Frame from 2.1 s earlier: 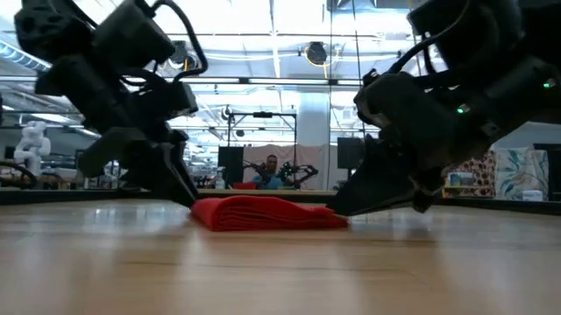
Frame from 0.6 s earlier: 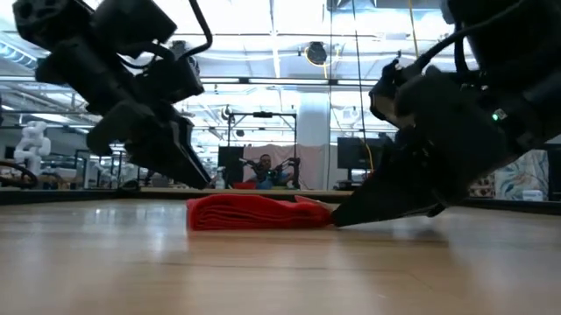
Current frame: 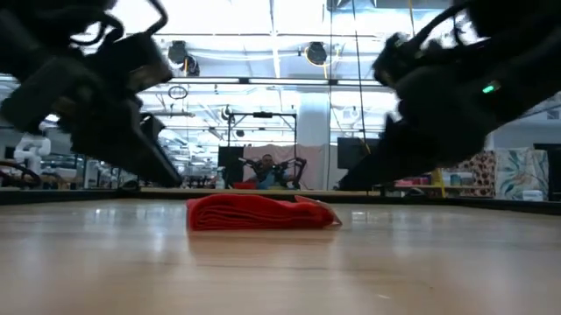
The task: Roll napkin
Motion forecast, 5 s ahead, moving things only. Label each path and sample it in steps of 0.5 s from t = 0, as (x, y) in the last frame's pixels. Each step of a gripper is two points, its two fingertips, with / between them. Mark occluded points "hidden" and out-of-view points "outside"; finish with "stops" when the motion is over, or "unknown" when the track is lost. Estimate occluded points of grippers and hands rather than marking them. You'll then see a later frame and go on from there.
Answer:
red folded napkin: (259, 214) (258, 213) (262, 216) (266, 218) (266, 218) (268, 218) (278, 216) (289, 214) (295, 190) stops
robot's left gripper: (182, 185)/(175, 186) (206, 208)/(203, 216) (218, 177)/(213, 181) (183, 117)/(158, 123) (191, 178)/(135, 230) (207, 195)/(167, 234) (219, 200)/(183, 234) (220, 226)/(218, 228) (229, 161)/(228, 162) (232, 169)/(231, 170) (234, 169)/(232, 170)
robot's right gripper: (345, 188)/(345, 188) (324, 223)/(324, 223) (344, 169)/(344, 169) (405, 179)/(393, 180) (389, 142)/(375, 152) (385, 144)/(373, 153) (368, 145)/(361, 154) (393, 147)/(379, 156) (444, 196)/(416, 175) (394, 228)/(363, 171) (364, 248)/(332, 192)

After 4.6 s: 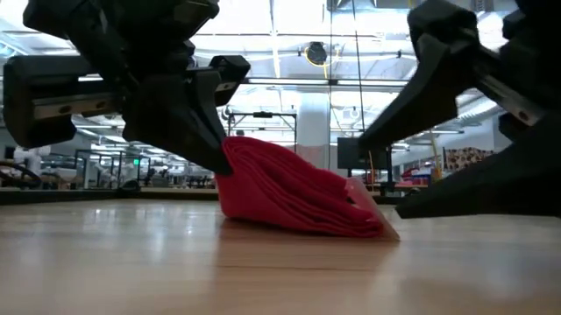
red folded napkin: (294, 192) (294, 192) (295, 193) (290, 194) (268, 207) (258, 207) (253, 201) (250, 194) (244, 193) (253, 190) (257, 190)
robot's left gripper: (232, 170)/(231, 171) (233, 170)/(232, 170) (235, 173)/(234, 174) (235, 173)/(233, 174) (232, 151)/(207, 169) (220, 170)/(202, 205) (265, 186)/(259, 214) (262, 194)/(261, 211) (265, 196)/(264, 198) (275, 193)/(274, 194) (276, 194)/(275, 195)
robot's right gripper: (386, 222)/(356, 162) (364, 254)/(331, 199) (373, 273)/(339, 226) (359, 263)/(353, 255) (335, 248)/(335, 247) (300, 221)/(300, 221) (274, 200)/(274, 200) (262, 176)/(262, 176) (310, 177)/(299, 167) (294, 197)/(289, 163) (275, 185)/(280, 165)

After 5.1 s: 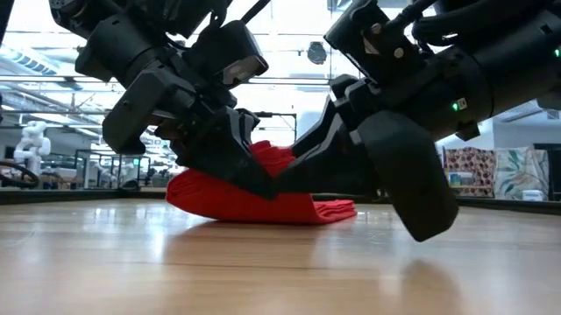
red folded napkin: (258, 190) (258, 189) (258, 188) (261, 186) (263, 185) (264, 185) (259, 181) (280, 182) (280, 189) (276, 197) (277, 199)
robot's left gripper: (276, 194)/(275, 195) (275, 194)/(273, 195) (244, 168)/(232, 177) (152, 137)/(136, 158) (190, 179)/(179, 206) (199, 194)/(192, 211) (204, 186)/(201, 188) (222, 186)/(219, 187) (221, 205)/(218, 206) (218, 212)/(215, 213) (217, 216)/(214, 217)
robot's right gripper: (272, 185)/(275, 169) (269, 173)/(270, 169) (273, 178)/(273, 177) (274, 168)/(275, 168) (273, 166)/(274, 166) (274, 166)/(274, 166) (279, 165)/(280, 163) (326, 190)/(322, 167) (337, 207)/(327, 176) (326, 230)/(314, 205) (338, 248)/(321, 213)

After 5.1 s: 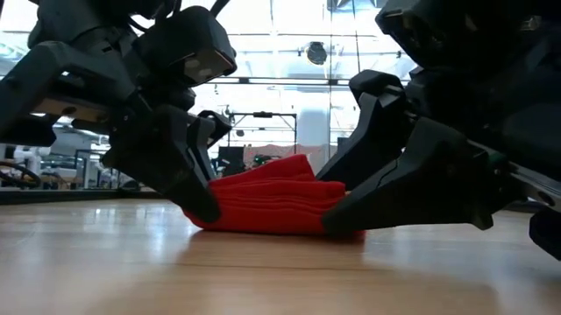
red folded napkin: (278, 199) (276, 207) (284, 187) (293, 169) (297, 171) (300, 168) (311, 157) (308, 164) (306, 170) (297, 179) (288, 189)
robot's left gripper: (219, 216)/(217, 217) (227, 213)/(224, 214) (219, 180)/(203, 195) (217, 168)/(208, 195) (238, 183)/(236, 208) (247, 180)/(246, 184) (234, 83)/(232, 81) (231, 87)/(228, 86) (240, 103)/(237, 103) (199, 127)/(198, 129) (216, 162)/(214, 163)
robot's right gripper: (333, 246)/(319, 215) (323, 236)/(322, 234) (323, 184)/(322, 184) (315, 131)/(315, 131) (318, 139)/(318, 139) (318, 139)/(318, 138) (384, 131)/(368, 127) (456, 213)/(426, 195) (414, 217)/(413, 216) (317, 150)/(317, 149) (351, 208)/(351, 207)

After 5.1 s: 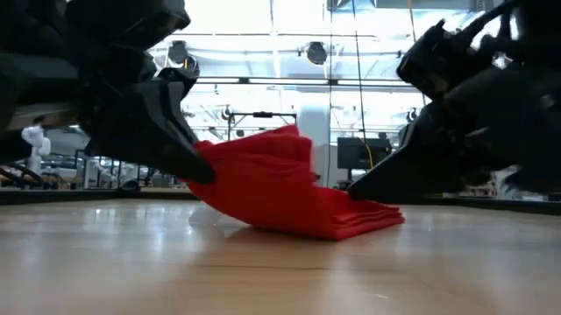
red folded napkin: (286, 191) (286, 195) (287, 199) (288, 205) (288, 210) (285, 209) (281, 207) (284, 210) (284, 208) (277, 202) (276, 203)
robot's left gripper: (217, 172)/(215, 174) (219, 173)/(217, 175) (241, 158)/(239, 161) (208, 205)/(204, 209) (202, 202)/(198, 205) (203, 201)/(199, 205) (197, 208)/(194, 212) (205, 208)/(202, 211) (217, 197)/(214, 200) (231, 181)/(229, 184) (220, 191)/(218, 194)
robot's right gripper: (350, 197)/(350, 196) (344, 166)/(345, 166) (303, 187)/(303, 187) (313, 182)/(313, 182) (251, 187)/(251, 187) (206, 201)/(206, 201) (210, 177)/(210, 177) (238, 206)/(238, 206) (323, 222)/(323, 222) (323, 232)/(318, 208) (305, 231)/(297, 174)

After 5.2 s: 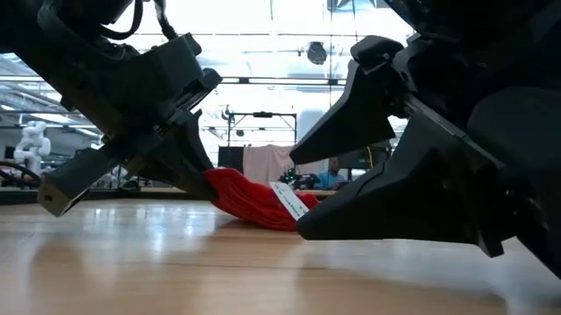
red folded napkin: (275, 203) (273, 203) (271, 204) (271, 204) (263, 198) (254, 187) (258, 185) (265, 187) (272, 189) (270, 191) (269, 192)
robot's left gripper: (220, 193)/(218, 196) (222, 199)/(220, 202) (219, 203)/(217, 206) (217, 204)/(215, 207) (214, 205)/(212, 208) (184, 171)/(180, 172) (197, 199)/(194, 198) (208, 169)/(205, 167) (199, 201)/(196, 199) (198, 207)/(195, 206) (201, 206)/(199, 203)
robot's right gripper: (300, 237)/(294, 170) (271, 235)/(276, 182) (280, 256)/(281, 221) (288, 253)/(290, 232) (292, 249)/(292, 247) (314, 188)/(314, 188) (321, 195)/(321, 196) (343, 154)/(342, 155) (348, 186)/(347, 187) (365, 208)/(338, 203) (390, 225)/(355, 180)

